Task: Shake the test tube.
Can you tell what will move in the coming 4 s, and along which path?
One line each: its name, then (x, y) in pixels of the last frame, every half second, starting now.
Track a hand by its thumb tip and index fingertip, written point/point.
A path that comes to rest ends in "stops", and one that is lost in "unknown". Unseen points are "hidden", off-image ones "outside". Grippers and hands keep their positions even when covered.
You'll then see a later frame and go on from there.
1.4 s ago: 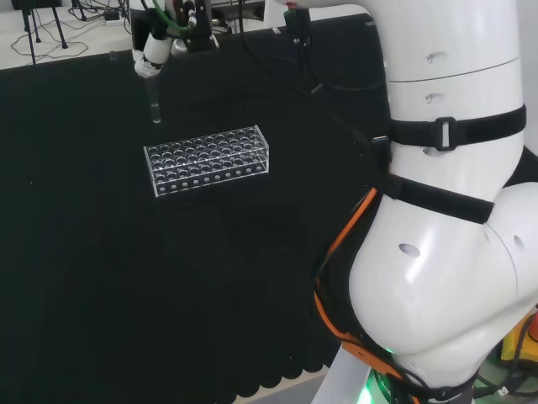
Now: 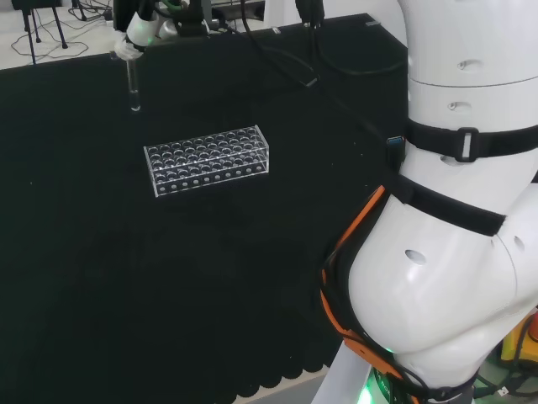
clear glass test tube: (133, 81) (179, 75) (217, 65) (211, 62) (167, 64) (135, 69) (157, 74) (205, 70) (227, 65)
robot hand: (125, 53)/(120, 42) (170, 50)/(164, 38) (207, 40)/(203, 28) (202, 37)/(197, 24) (158, 36)/(152, 24) (126, 42)/(121, 30) (146, 48)/(140, 36) (195, 45)/(189, 33) (216, 41)/(211, 29)

